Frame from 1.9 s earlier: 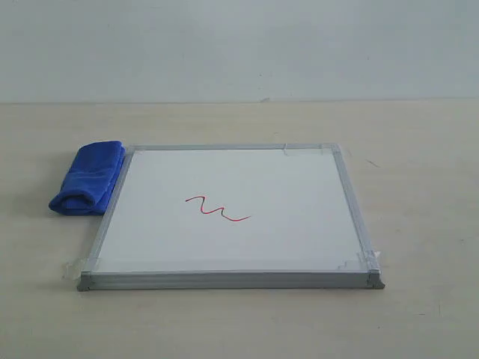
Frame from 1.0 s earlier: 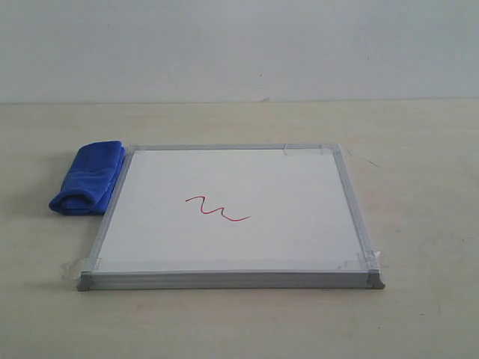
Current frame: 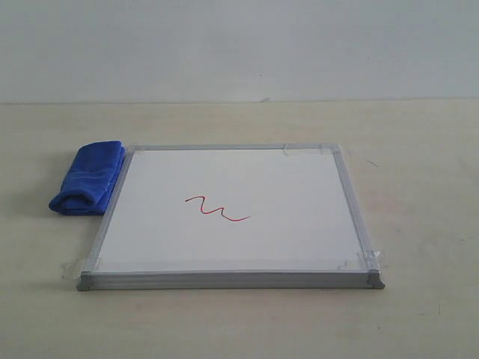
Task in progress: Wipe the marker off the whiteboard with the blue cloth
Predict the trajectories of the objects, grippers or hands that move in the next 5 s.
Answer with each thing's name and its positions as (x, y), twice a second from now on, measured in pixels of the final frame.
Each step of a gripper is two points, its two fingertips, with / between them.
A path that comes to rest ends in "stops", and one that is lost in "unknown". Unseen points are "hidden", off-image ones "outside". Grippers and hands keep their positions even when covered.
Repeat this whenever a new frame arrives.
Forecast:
robot's left gripper: outside outside outside (68, 6)/(70, 7) (103, 69)/(105, 69) (40, 5)/(42, 8) (66, 74)/(69, 75) (77, 132)/(80, 132) (68, 162)/(103, 161) (72, 174)/(109, 172) (80, 184)/(111, 181)

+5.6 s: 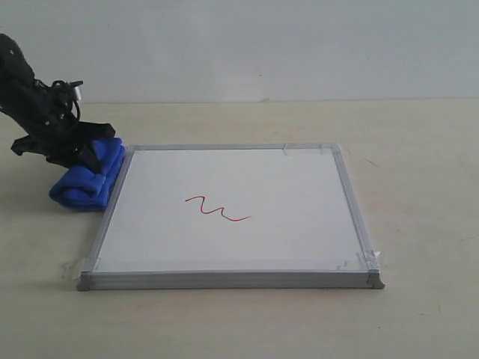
blue cloth: (88, 175) (159, 139) (172, 180) (200, 201) (217, 209) (222, 215) (227, 220) (234, 219) (243, 216) (198, 191) (118, 150)
robot's left gripper: (94, 175)/(101, 174) (158, 124)/(164, 124) (179, 184)/(184, 187) (196, 199)/(201, 202) (211, 208)/(217, 212) (159, 198)/(165, 200) (219, 216)/(224, 220) (239, 234)/(244, 238) (231, 220)/(237, 223) (214, 206)/(220, 207) (122, 142)/(129, 142)

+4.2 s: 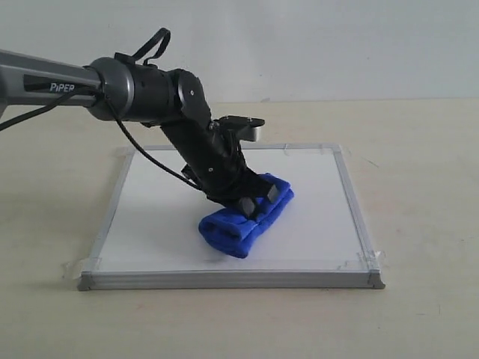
blue cloth: (246, 215) (166, 175) (87, 151) (72, 190) (181, 181) (317, 160) (389, 169) (394, 186) (390, 191) (390, 192) (389, 195)
robot's left gripper: (252, 219)/(258, 222) (172, 192)/(179, 192) (88, 138)/(96, 138) (73, 188)/(81, 188) (128, 134)/(135, 134) (331, 97)/(340, 94) (389, 167)/(397, 163) (391, 173)/(398, 169) (384, 186)/(391, 182) (387, 189)/(395, 185) (386, 189)/(394, 185)

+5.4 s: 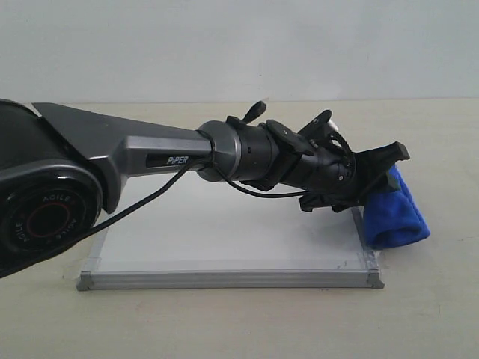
robot's left gripper: (380, 197)/(406, 184) (370, 187)/(411, 164) (372, 128)/(375, 126) (387, 138)/(389, 136) (366, 109)/(369, 109) (294, 76)/(297, 76) (89, 21)/(93, 22) outside outside outside outside

